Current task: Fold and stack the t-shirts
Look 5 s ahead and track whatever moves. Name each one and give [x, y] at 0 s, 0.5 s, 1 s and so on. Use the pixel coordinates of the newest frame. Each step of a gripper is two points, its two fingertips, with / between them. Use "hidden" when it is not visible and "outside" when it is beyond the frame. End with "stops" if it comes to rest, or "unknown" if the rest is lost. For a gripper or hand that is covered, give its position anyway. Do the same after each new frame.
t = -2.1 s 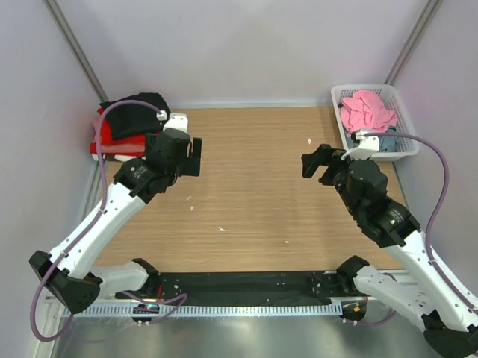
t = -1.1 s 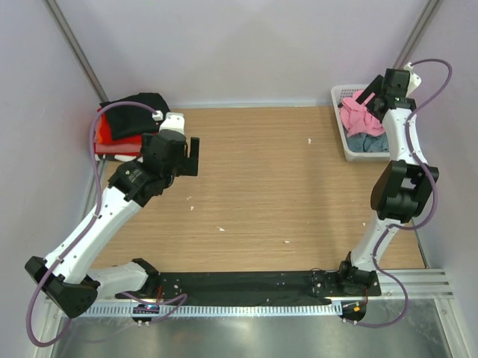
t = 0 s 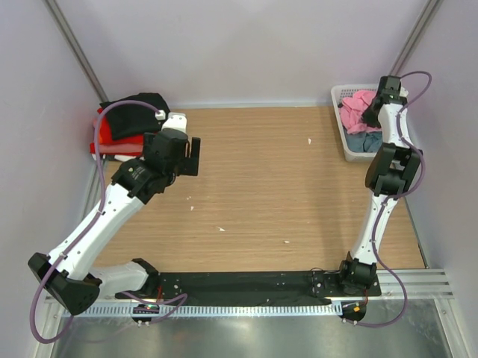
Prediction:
pink t-shirt: [365, 112] [315, 84] [266, 177] [269, 200] stops
robot's left gripper: [160, 158]/[191, 160] [157, 157]/[188, 159] [153, 157]/[184, 159] [154, 157]/[185, 159] [159, 159]/[189, 162] [164, 195]/[192, 191] [167, 233]/[186, 224] [169, 219]/[184, 210] [177, 215]/[182, 212] [178, 187]/[178, 187] [165, 191]/[165, 191]
robot's right gripper: [365, 122]/[366, 123] [322, 46]/[324, 47] [325, 155]/[349, 168] [317, 160]/[341, 172] [271, 234]/[296, 236] [298, 234]/[322, 245] [286, 225]/[312, 233] [284, 229]/[309, 235] [285, 227]/[310, 233] [309, 218]/[327, 233] [303, 244]/[324, 257]

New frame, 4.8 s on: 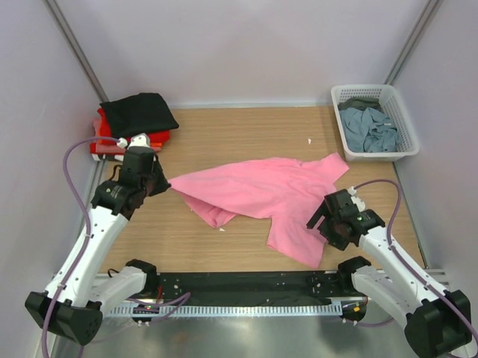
pink t-shirt: [269, 198] [267, 199] [265, 198] [234, 191] [341, 214] [371, 230] [347, 230] [349, 230] [351, 230] [351, 230] [321, 220]
robot's left gripper: [166, 181]/[166, 181] [162, 191]/[162, 191] [160, 191]/[160, 191] [152, 162]/[152, 162] [86, 154]/[86, 154] [176, 187]/[185, 186] [213, 202]/[225, 201] [293, 205]/[307, 213] [313, 222]/[322, 233] [328, 228]/[330, 230] [280, 188]/[280, 188]
robot's right gripper: [308, 228]/[328, 242] [293, 253]/[315, 262] [302, 256]/[302, 256] [303, 175]/[303, 175] [417, 150]/[417, 150] [374, 158]/[374, 158] [355, 159]/[356, 158] [361, 161]/[361, 160] [373, 162]/[374, 162] [371, 162]/[371, 162] [354, 162]/[354, 162]

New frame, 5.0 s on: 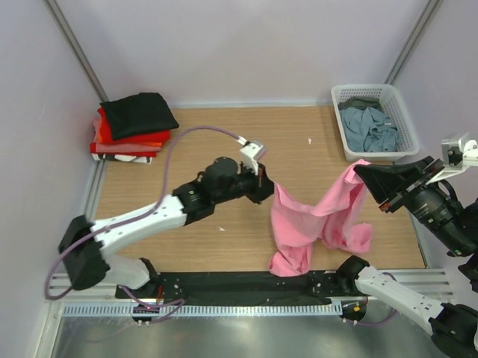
pink t-shirt: [320, 220] [262, 184] [263, 207] [261, 208] [260, 208] [260, 208] [260, 196] [272, 210] [269, 221] [258, 215] [255, 212]
robot's left gripper: [279, 188]/[279, 188] [194, 164]/[196, 164] [185, 218]/[208, 219] [183, 239]/[201, 234] [190, 246]/[202, 242] [200, 242]/[200, 242] [189, 178]/[189, 178] [85, 155]/[85, 155] [146, 125]/[146, 125] [164, 156]/[188, 153] [159, 180]/[185, 175]
robot's right gripper: [354, 162]/[354, 162] [334, 150]/[334, 150] [332, 188]/[332, 188] [331, 188]/[331, 188] [328, 189]/[329, 189] [328, 189]/[328, 189] [334, 168]/[334, 168] outside [394, 84]/[394, 84] [295, 130]/[319, 132] [294, 131]/[317, 135]

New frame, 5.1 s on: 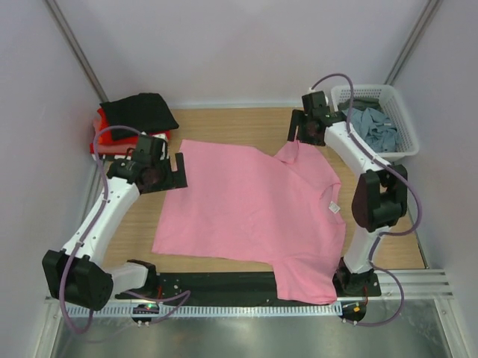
pink t-shirt: [255, 212] [255, 212] [255, 212] [255, 212] [255, 210] [255, 210] [255, 208] [254, 197] [252, 188] stops
robot's left gripper: [160, 188]/[186, 184] [159, 199]/[183, 196] [157, 198]/[181, 195] [157, 198]/[181, 195] [157, 198]/[180, 195] [163, 200]/[185, 195] [177, 220]/[196, 210] [176, 217]/[195, 207] [170, 207]/[190, 198] [161, 204]/[183, 191] [154, 235]/[171, 218]
robot's right gripper: [292, 139]/[312, 142] [283, 154]/[295, 157] [285, 158]/[296, 161] [289, 153]/[290, 153] [257, 131]/[272, 135] [278, 131]/[297, 134] [290, 164]/[310, 166] [280, 145]/[299, 147] [281, 138]/[300, 141] [303, 138]/[326, 143] [304, 186]/[326, 193]

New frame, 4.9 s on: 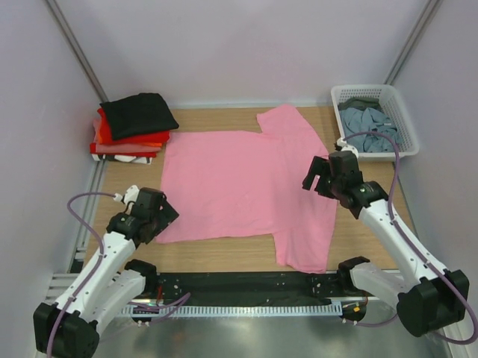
pink t-shirt: [252, 188] [252, 188] [252, 188] [252, 188] [252, 188] [252, 187] [252, 181] [250, 171] [249, 168] stops
robot's left gripper: [156, 231]/[174, 215] [155, 244]/[169, 230] [162, 232]/[162, 232] [162, 229]/[162, 229] [162, 228]/[162, 228] [163, 227]/[163, 227] [162, 212]/[162, 212] [159, 199]/[159, 199] [158, 196]/[158, 196] [157, 191]/[157, 191] [157, 185]/[157, 185]
robot's right gripper: [304, 182]/[327, 189] [305, 192]/[327, 200] [285, 234]/[307, 234] [295, 266]/[313, 262] [288, 266]/[303, 263] [297, 265]/[298, 265] [294, 236]/[295, 236] [303, 196]/[304, 196] [302, 179]/[303, 178] [296, 169]/[297, 169] [298, 169]/[298, 169]

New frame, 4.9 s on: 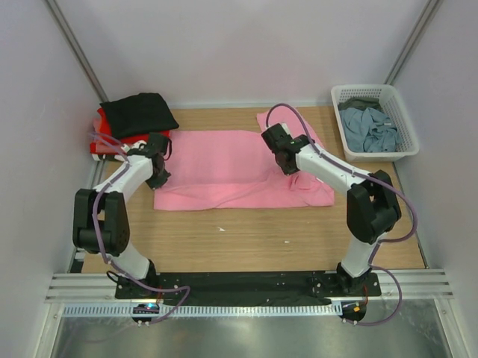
robot's left gripper: [158, 186]/[158, 186] [154, 176]/[164, 171] [148, 197]/[165, 185] [156, 203]/[171, 193] [154, 203]/[168, 194] [153, 202]/[166, 192] [153, 201]/[166, 192] [152, 205]/[165, 195] [151, 210]/[164, 199] [150, 213]/[159, 204] [153, 207]/[163, 197]
robot's right gripper: [298, 168]/[298, 168] [292, 162]/[312, 154] [290, 178]/[313, 177] [284, 185]/[299, 184] [288, 179]/[289, 179] [304, 156]/[312, 153] [307, 159]/[330, 158] [299, 197]/[321, 202] [313, 197]/[330, 207] [317, 197]/[322, 200] [317, 198]/[320, 200]

